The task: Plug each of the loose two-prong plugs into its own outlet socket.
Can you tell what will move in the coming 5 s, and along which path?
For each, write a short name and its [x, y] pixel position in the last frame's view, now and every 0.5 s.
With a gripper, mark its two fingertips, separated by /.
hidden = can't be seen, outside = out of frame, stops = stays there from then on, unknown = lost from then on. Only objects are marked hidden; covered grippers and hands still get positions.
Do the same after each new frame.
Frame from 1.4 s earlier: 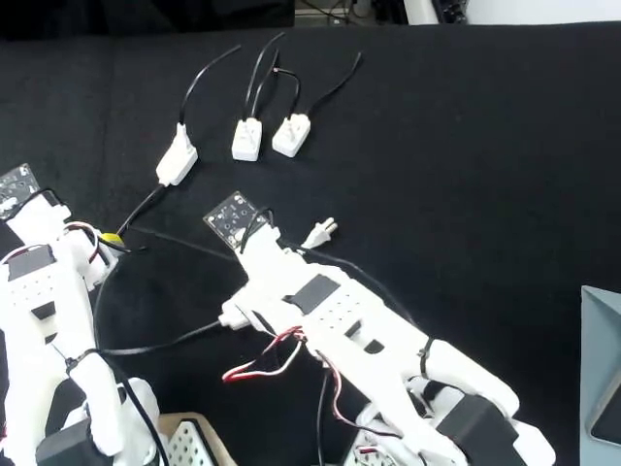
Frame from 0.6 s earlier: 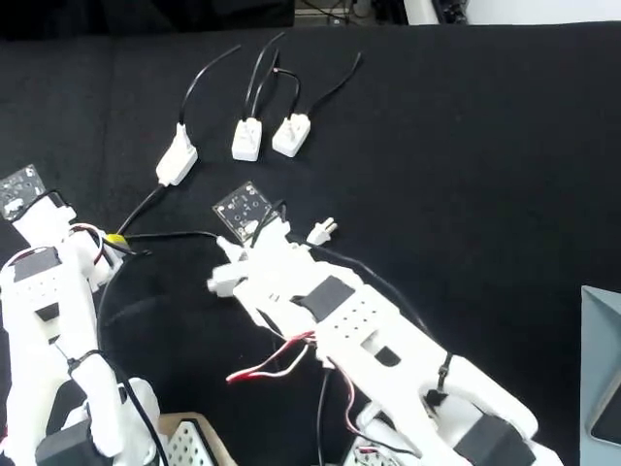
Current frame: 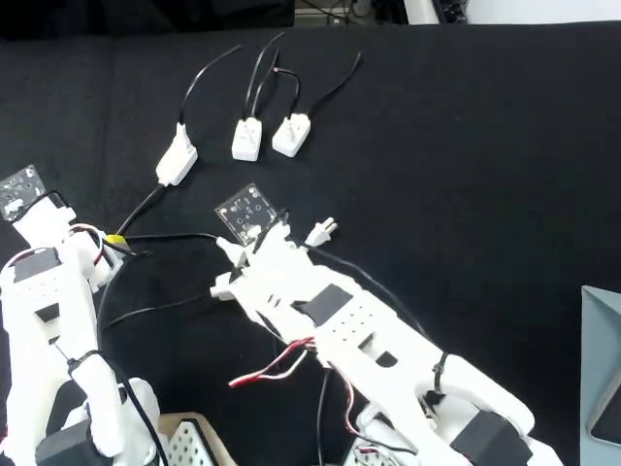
white outlet socket: [239, 281] [242, 287] [245, 294] stops
left gripper: [109, 235]/[83, 245] [109, 235]/[83, 245] [109, 235]/[83, 245] [109, 235]/[83, 245] [109, 235]/[83, 245] [109, 235]/[83, 245] [109, 235]/[83, 245] [109, 235]/[83, 245] [109, 235]/[83, 245] [122, 229]/[91, 239] [145, 219]/[102, 229]
right gripper: [235, 273]/[260, 252] [236, 272]/[260, 253] [238, 272]/[261, 254] [233, 269]/[254, 250] [226, 264]/[247, 245] [224, 260]/[244, 243] [224, 260]/[243, 245] [225, 260]/[241, 247] [222, 256]/[236, 244] [225, 249]/[241, 237] [234, 241]/[252, 228]

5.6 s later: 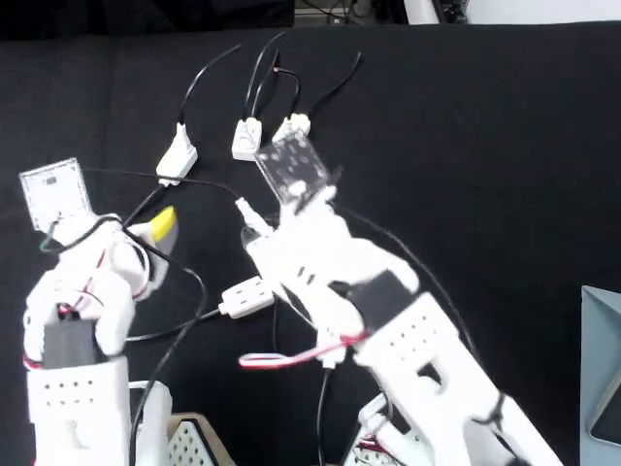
white two-prong plug: [253, 217] [250, 258] [248, 285] [258, 274] hidden [286, 246] [336, 217] [336, 217] [336, 217] [336, 217] [296, 231]
white outlet socket: [246, 297] hidden hidden [246, 297] [246, 297] [246, 297] [246, 297] [246, 297] [247, 283] [232, 266] [232, 266]
left gripper: [173, 207]/[116, 217] [209, 225]/[159, 221] [235, 241]/[189, 226] [146, 204]/[103, 225] [118, 205]/[79, 232] [174, 217]/[126, 228] [228, 259]/[187, 254] [254, 325]/[228, 293] [252, 296]/[236, 277] [242, 284]/[222, 263] [215, 263]/[189, 250]
right gripper: [244, 231]/[265, 217] [241, 267]/[261, 253] [241, 290]/[259, 277] [244, 277]/[267, 267] [266, 272]/[284, 262] [272, 248]/[295, 239] [317, 213]/[343, 212] [318, 213]/[344, 212] [318, 213]/[344, 212] [318, 213]/[344, 212] [282, 233]/[305, 225]

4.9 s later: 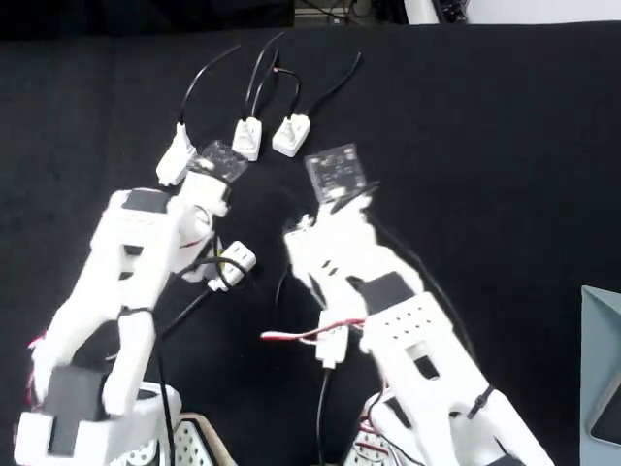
white two-prong plug: [307, 229] [255, 238] [236, 249] [238, 244] [240, 240] [244, 246] [245, 249] hidden hidden hidden hidden
white outlet socket: [232, 266] [231, 266] [231, 266] [231, 266] [231, 266] [234, 269] [235, 271] [240, 275] [245, 279] stops
left gripper: [221, 269]/[199, 252] [188, 237]/[147, 238] [161, 234]/[118, 243] stops
right gripper: [291, 230]/[315, 223] [244, 244]/[265, 233] [227, 256]/[246, 245] [229, 251]/[248, 240] [230, 248]/[249, 236] [234, 253]/[253, 241] [236, 256]/[255, 244] [239, 263]/[257, 251] [242, 270]/[260, 258] [244, 271]/[263, 258] [245, 273]/[267, 257]

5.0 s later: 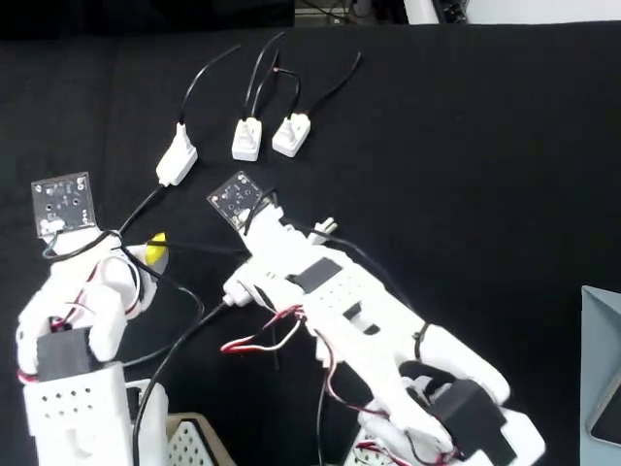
white two-prong plug: hidden [255, 265] [255, 265] hidden hidden hidden hidden hidden hidden [199, 156] [199, 156]
white outlet socket: [247, 282] [248, 280] [248, 280] [248, 280] hidden hidden [212, 172] hidden hidden [212, 172] [212, 172]
left gripper: [164, 233]/[118, 239] [158, 243]/[94, 249] [204, 295]/[151, 275] [251, 318]/[217, 286] [263, 295]/[238, 271] [240, 227]/[219, 210] [231, 187]/[203, 175] [259, 203]/[224, 189] [272, 242]/[240, 227] [264, 284]/[241, 270] [230, 250]/[209, 243]
right gripper: [245, 273]/[267, 257] [255, 259]/[285, 243] [335, 231]/[370, 223] [358, 232]/[395, 226] [359, 236]/[396, 230] [359, 237]/[396, 231] [357, 241]/[394, 235] [364, 243]/[401, 238] [374, 244]/[410, 241] [380, 247]/[416, 244] [379, 249]/[415, 245]

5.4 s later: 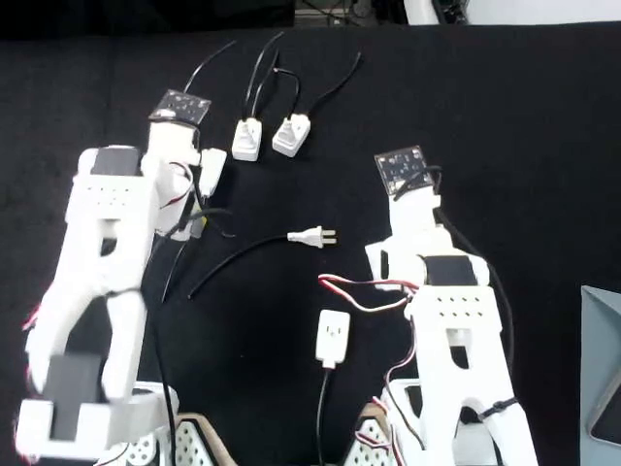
left gripper: [204, 223]/[184, 221] [198, 245]/[173, 242] [193, 253]/[156, 251] [191, 250]/[147, 252] stops
right gripper: [378, 251]/[414, 247] [372, 254]/[408, 248] [343, 269]/[370, 245] [314, 258]/[331, 230] [307, 252]/[319, 226] [304, 250]/[314, 225] [302, 248]/[310, 224] [303, 247]/[310, 226] stops

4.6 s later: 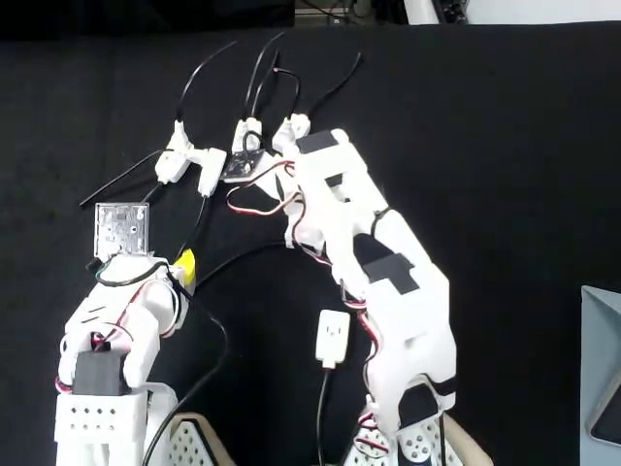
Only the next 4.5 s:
white two-prong plug: hidden hidden hidden hidden hidden [248, 207] [233, 224] [237, 241] [239, 253] [240, 258]
left gripper: [190, 249]/[147, 252] [190, 249]/[147, 252] [190, 249]/[147, 252] [189, 244]/[145, 250] [183, 234]/[141, 242] [187, 210]/[152, 218] [215, 199]/[180, 203] [221, 197]/[186, 199] [226, 199]/[191, 199] [229, 202]/[194, 198]
right gripper: [305, 246]/[310, 230] [300, 243]/[305, 227] [296, 238]/[303, 222] [274, 219]/[285, 206] [256, 205]/[271, 193] [240, 218]/[260, 205] [223, 235]/[246, 222] [228, 249]/[249, 236] [230, 262]/[250, 248] [231, 266]/[252, 253]

